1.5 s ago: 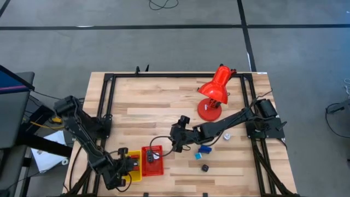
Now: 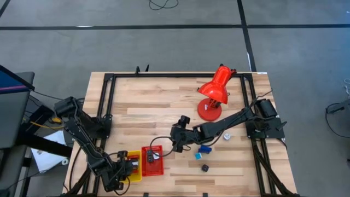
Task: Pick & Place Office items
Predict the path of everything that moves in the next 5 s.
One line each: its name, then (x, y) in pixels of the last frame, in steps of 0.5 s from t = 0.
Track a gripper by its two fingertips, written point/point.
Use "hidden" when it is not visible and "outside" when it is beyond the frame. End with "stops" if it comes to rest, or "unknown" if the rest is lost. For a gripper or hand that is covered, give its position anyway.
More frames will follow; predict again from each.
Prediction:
blue rectangular block: (206, 148) (206, 148) (206, 148) (206, 148) (206, 148) (206, 148) (206, 148) (205, 147) (188, 140) (174, 139) (163, 139)
robot's left gripper: (130, 170)/(130, 175) (129, 168)/(128, 174) (137, 155)/(137, 161) (142, 147)/(143, 156) (144, 144)/(145, 154) (148, 142)/(150, 151) (148, 141)/(150, 150) (149, 142)/(150, 151) (158, 135)/(159, 144) (161, 133)/(161, 142) (160, 134)/(159, 140)
robot's right gripper: (169, 138)/(173, 126) (175, 140)/(178, 128) (201, 153)/(207, 142) (212, 151)/(218, 141) (211, 149)/(216, 139) (211, 151)/(214, 141) (207, 150)/(210, 141) (208, 147)/(209, 145) (192, 141)/(192, 139) (170, 140)/(170, 138) (164, 138)/(165, 136)

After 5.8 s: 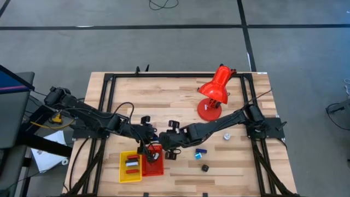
blue rectangular block: (158, 138) (151, 143) (136, 163) (132, 166) (132, 165) (132, 166) stops
robot's left gripper: (158, 137)/(157, 139) (149, 142)/(149, 144) (135, 162)/(135, 164) (130, 167)/(130, 170) (131, 165)/(131, 167) (131, 167)/(131, 169) (131, 166)/(131, 169) (131, 166)/(132, 169) (130, 166)/(130, 170) (138, 153)/(138, 161) (145, 144)/(147, 152)
robot's right gripper: (163, 142)/(164, 138) (173, 142)/(175, 131) (179, 144)/(184, 133) (177, 139)/(183, 129) (177, 140)/(183, 130) (177, 140)/(183, 130) (177, 140)/(183, 130) (177, 140)/(183, 130) (180, 145)/(185, 134) (197, 148)/(203, 139) (206, 157)/(211, 147)

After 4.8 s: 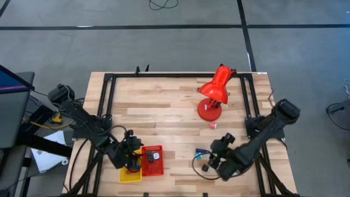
black cube: (205, 168) (205, 168) (205, 168) (205, 168) (204, 168) (198, 168) (190, 167) (178, 163) (167, 159) (159, 157) (159, 158)
robot's left gripper: (144, 146)/(145, 155) (147, 143)/(149, 153) (148, 143)/(149, 153) (150, 145)/(152, 155) (151, 146)/(153, 156) (154, 141)/(156, 151) (161, 150)/(156, 161) (165, 146)/(160, 157) (165, 153)/(157, 163) (166, 157)/(158, 165) (164, 158)/(160, 163)
robot's right gripper: (208, 150)/(214, 141) (204, 161)/(207, 150) (205, 172)/(207, 161) (209, 177)/(212, 165) (203, 174)/(206, 164) (203, 171)/(204, 167) (182, 170)/(182, 165) (171, 162)/(170, 158) (163, 166)/(162, 162) stops

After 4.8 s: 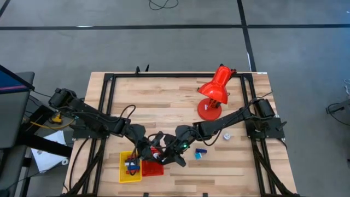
black cube: (159, 158) (159, 159) (155, 165) (151, 169) (150, 166) (149, 164) (152, 165) (155, 166) stops
robot's left gripper: (165, 158)/(160, 163) (163, 159)/(158, 163) (156, 162)/(152, 166) (152, 166)/(148, 170) (150, 165)/(146, 168) (151, 161)/(146, 165) (151, 162)/(146, 165) (152, 161)/(146, 165) (153, 156)/(147, 162) (156, 147)/(151, 155) (157, 143)/(153, 151)
robot's right gripper: (162, 164)/(161, 160) (165, 166)/(162, 158) (171, 169)/(168, 159) (172, 164)/(171, 153) (169, 159)/(169, 149) (166, 151)/(167, 142) (167, 153)/(168, 143) (167, 155)/(168, 145) (179, 156)/(180, 145) (204, 150)/(208, 141) (219, 136)/(225, 129)

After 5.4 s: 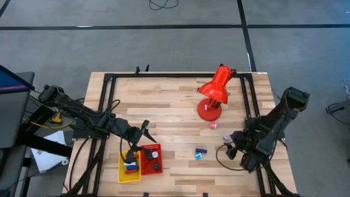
white cube: (227, 136) (227, 136) (223, 140) (218, 143) (208, 149) (175, 161) (155, 164) (152, 163) (151, 161) (148, 165) (146, 167)
robot's left gripper: (157, 143)/(153, 151) (157, 143)/(153, 151) (158, 143)/(154, 151) (158, 143)/(154, 151) (160, 144)/(156, 152) (158, 149)/(154, 157) (155, 156)/(149, 163) (154, 160)/(148, 167) (155, 160)/(149, 166) (153, 162)/(148, 167) (150, 165)/(145, 169)
robot's right gripper: (224, 143)/(230, 136) (225, 143)/(231, 137) (221, 140)/(227, 135) (222, 140)/(224, 137) (204, 152)/(206, 149) (172, 164)/(172, 160) (154, 171)/(153, 168) (150, 166)/(149, 163) (151, 166)/(150, 162) (151, 165)/(150, 162) (152, 167)/(150, 159)

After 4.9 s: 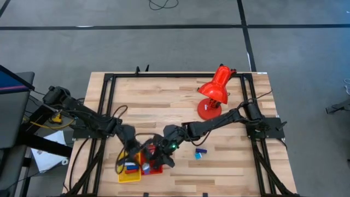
robot's left gripper: (150, 165)/(145, 168) (149, 163)/(145, 167) (150, 160)/(146, 165) (148, 159)/(145, 164) (150, 164)/(147, 168) (150, 163)/(146, 167) (150, 162)/(146, 167) (150, 162)/(146, 167) (152, 153)/(148, 160) (156, 145)/(153, 152) (157, 145)/(154, 151)
robot's right gripper: (152, 166)/(150, 161) (159, 168)/(158, 156) (171, 166)/(173, 151) (183, 159)/(183, 144) (183, 154)/(183, 141) (182, 154)/(183, 141) (183, 154)/(183, 141) (183, 154)/(184, 141) (188, 154)/(191, 141) (213, 136)/(220, 126) (217, 132)/(222, 124)

